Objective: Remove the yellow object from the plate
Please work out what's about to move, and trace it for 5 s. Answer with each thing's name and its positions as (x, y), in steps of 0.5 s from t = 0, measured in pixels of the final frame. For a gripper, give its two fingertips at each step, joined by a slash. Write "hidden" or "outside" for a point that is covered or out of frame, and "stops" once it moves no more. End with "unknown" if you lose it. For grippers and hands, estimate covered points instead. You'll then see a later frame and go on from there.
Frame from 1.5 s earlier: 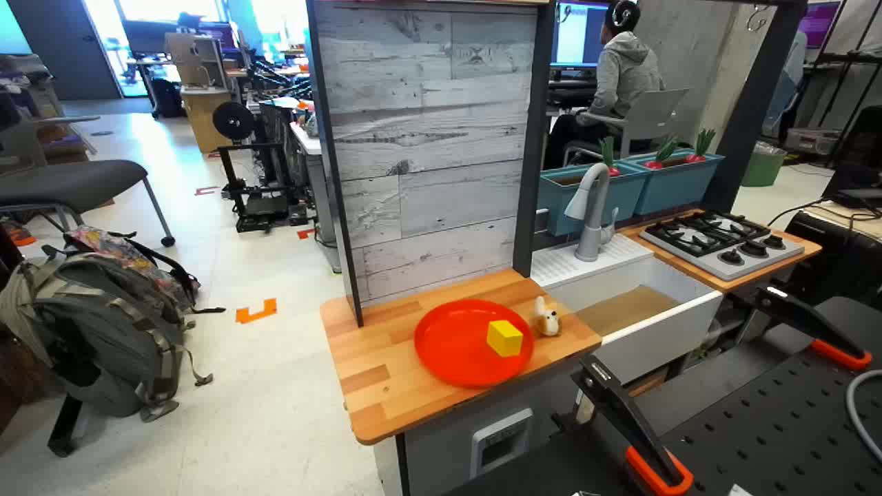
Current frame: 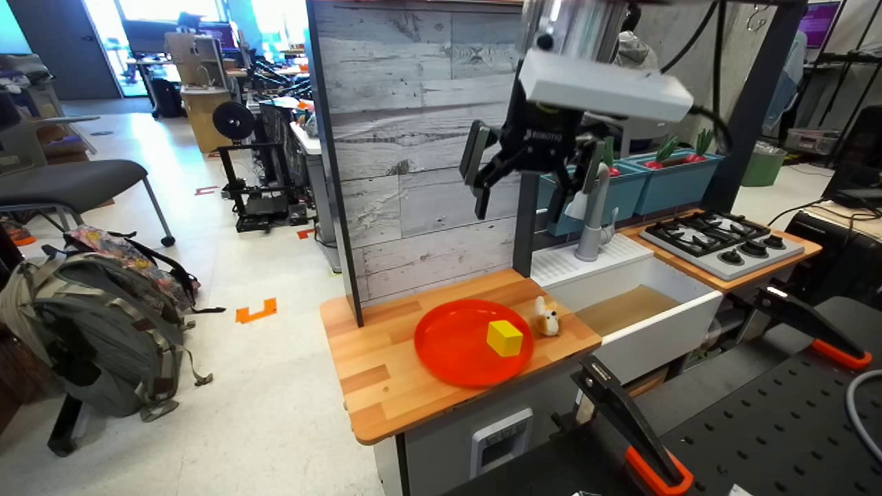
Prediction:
yellow cube: (504, 338) (504, 338) (504, 338) (504, 338) (504, 338) (499, 341) (503, 313) (531, 261) (527, 271) (519, 285) (514, 295)
gripper: (548, 222)/(482, 219) (530, 280)/(471, 279) (540, 292)/(482, 293) (538, 323)/(483, 327) (515, 334)/(477, 338) (501, 337)/(483, 338) (506, 307)/(488, 308) (536, 257)/(518, 255) (542, 260)/(526, 257) (527, 281)/(512, 278) (524, 296)/(501, 293)

